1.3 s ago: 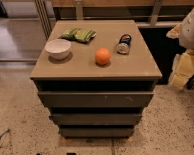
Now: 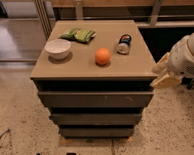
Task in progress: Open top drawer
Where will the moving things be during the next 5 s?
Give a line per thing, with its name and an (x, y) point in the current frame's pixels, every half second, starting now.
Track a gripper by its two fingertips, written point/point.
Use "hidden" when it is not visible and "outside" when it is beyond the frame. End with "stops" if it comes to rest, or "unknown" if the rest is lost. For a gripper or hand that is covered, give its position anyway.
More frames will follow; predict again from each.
robot gripper: (152, 71)/(151, 85) (145, 82)/(144, 87) (143, 84)/(142, 93) (145, 78)/(143, 116) (144, 80)/(142, 126) (140, 85)/(139, 130) (137, 91)/(136, 134) (134, 88)/(131, 130) (129, 85)/(126, 125) (123, 84)/(121, 122) (120, 84)/(119, 120)

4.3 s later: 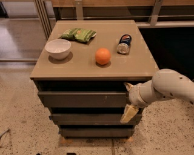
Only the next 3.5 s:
dark gray drawer: (96, 98) (96, 98) (96, 98) (96, 98) (96, 98) (96, 100) (96, 103) (96, 105)
robot gripper: (124, 84)/(122, 122) (121, 84)/(120, 121) (119, 85)/(119, 120) (119, 86)/(118, 121) (120, 87)/(119, 122) (120, 90)/(120, 126) (120, 95)/(123, 132) (120, 98)/(125, 136)

